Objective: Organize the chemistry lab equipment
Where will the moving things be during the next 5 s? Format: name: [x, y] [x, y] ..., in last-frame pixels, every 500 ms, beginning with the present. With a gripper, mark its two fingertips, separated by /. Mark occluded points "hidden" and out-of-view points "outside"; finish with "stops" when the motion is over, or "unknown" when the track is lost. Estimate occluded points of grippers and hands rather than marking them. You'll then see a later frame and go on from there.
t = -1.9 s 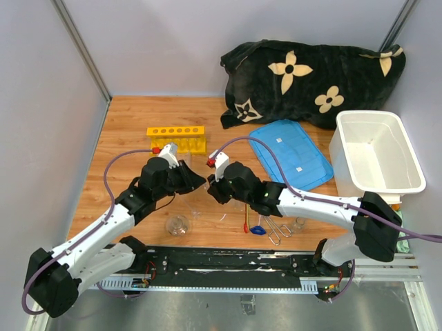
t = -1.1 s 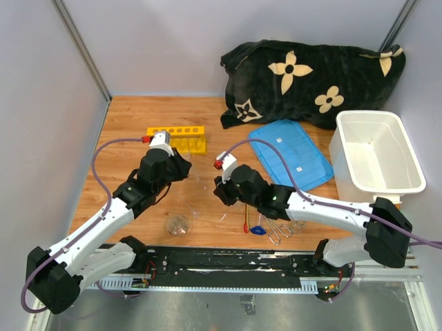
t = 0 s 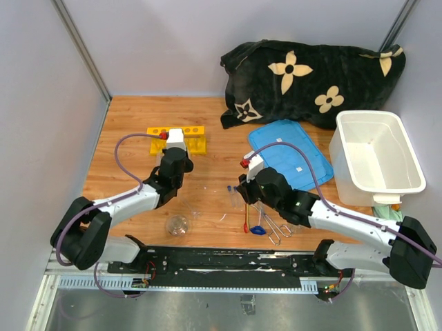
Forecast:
robot's left gripper: [181, 151]/[184, 150] [177, 146]/[179, 145] [180, 148]/[182, 148] [180, 147]/[182, 147] [181, 146]/[183, 146] [180, 148]/[182, 148] [179, 150]/[181, 149] [180, 152]/[182, 152] [176, 153]/[186, 152] [168, 145]/[185, 142] [172, 156]/[192, 153]

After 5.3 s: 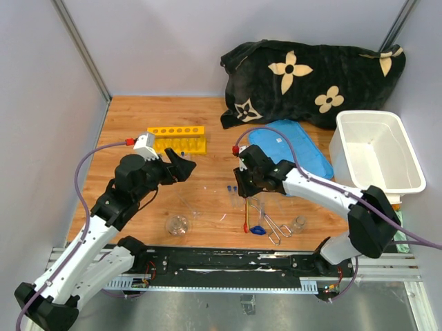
blue-capped test tube: [232, 197] hidden hidden hidden hidden [227, 194] [223, 195] [221, 195] [223, 193] [221, 192] [219, 191]
robot's left gripper: [177, 165]/[194, 162] [178, 173]/[194, 170] [177, 177]/[193, 173] [176, 177]/[193, 174] [178, 178]/[194, 174] [178, 178]/[195, 174] [181, 167]/[198, 165] [192, 168]/[207, 166] [202, 189]/[213, 188] [208, 188]/[218, 186] [211, 184]/[218, 183]
robot's right gripper: [239, 194]/[243, 192] [227, 205]/[231, 203] [229, 203]/[232, 201] [229, 202]/[232, 200] [231, 200]/[234, 198] [230, 200]/[231, 199] [225, 192]/[227, 191] [231, 205]/[232, 204] [228, 197]/[230, 195] [224, 198]/[226, 196] [223, 197]/[224, 196]

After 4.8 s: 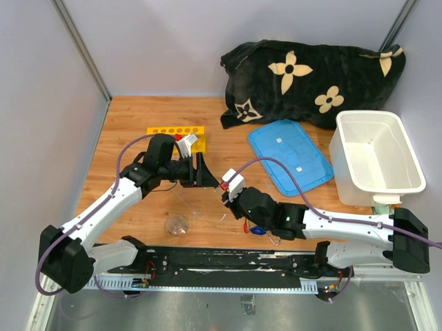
blue-capped test tube: [220, 191] [218, 191] [218, 191] [217, 190] [206, 184] [165, 161] hidden hidden [173, 159] [176, 159] [178, 159]
robot's left gripper: [210, 185]/[219, 184] [212, 184]/[217, 184] [213, 184]/[216, 184] [213, 185]/[214, 185] [201, 175]/[203, 175] [168, 156]/[171, 156] [162, 154]/[165, 154] [166, 151]/[168, 151] [168, 150]/[170, 149] [173, 149]/[175, 148] [173, 149]/[175, 149]
robot's right gripper: [223, 197]/[224, 196] [222, 198]/[223, 196] [221, 197]/[222, 196] [221, 198]/[222, 197] [223, 196]/[228, 190] [229, 199]/[234, 193] [229, 199]/[234, 194] [231, 194]/[236, 189] stops

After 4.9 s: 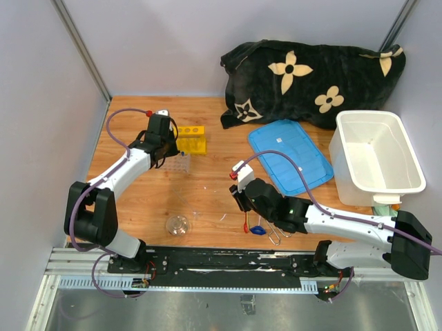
blue-capped test tube: hidden hidden hidden hidden [238, 197] [238, 197] hidden hidden hidden [229, 193] [231, 195]
robot's left gripper: [173, 149]/[175, 149] [173, 150]/[175, 149] [172, 153]/[175, 152] [173, 155]/[182, 153] [163, 138]/[175, 135] [173, 163]/[183, 160] [177, 165]/[185, 162] [177, 166]/[186, 163] [177, 166]/[186, 163] [179, 168]/[188, 165] [181, 169]/[189, 166]
robot's right gripper: [233, 193]/[238, 189] [233, 193]/[238, 189] [234, 193]/[239, 188] [234, 193]/[239, 189] [236, 194]/[241, 190] [235, 192]/[240, 189] [233, 197]/[238, 195] [236, 201]/[240, 199] [235, 199]/[238, 198] [229, 196]/[231, 195] [232, 199]/[234, 198]

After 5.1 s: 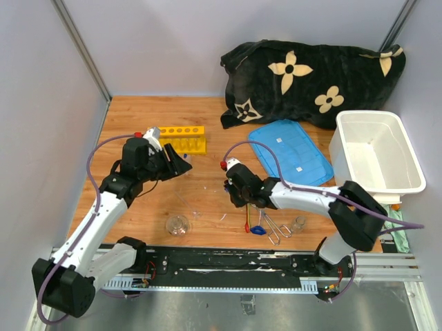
blue-capped test tube: [231, 196] [224, 192] [222, 194] [223, 193] [224, 192] [224, 192] [224, 192] [223, 191] [209, 182] [167, 167] [162, 166]
robot's left gripper: [182, 169]/[191, 166] [195, 175]/[203, 172] [211, 177]/[218, 176] [215, 185]/[222, 183] [220, 184]/[224, 183] [220, 184]/[223, 183] [221, 185]/[222, 184] [218, 185]/[220, 185] [205, 171]/[207, 171] [159, 154]/[161, 154] [158, 157]/[161, 156]

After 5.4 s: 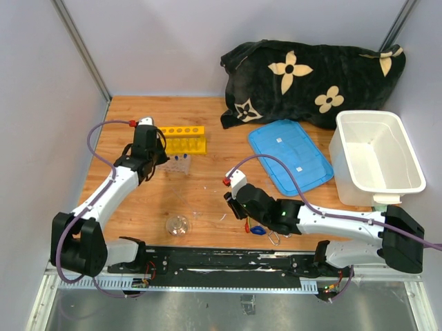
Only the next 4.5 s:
robot's left gripper: [161, 154]/[164, 154] [165, 153]/[167, 152] [166, 152]/[169, 151] [167, 153]/[170, 152] [165, 153]/[173, 150] [170, 144]/[179, 141] [178, 160]/[186, 157] [181, 162]/[188, 159] stops
robot's right gripper: [229, 203]/[234, 198] [232, 197]/[237, 193] [234, 196]/[239, 192] [235, 197]/[240, 193] [236, 197]/[241, 193] [240, 196]/[244, 193] [242, 195]/[246, 194] [241, 199]/[244, 198] stops

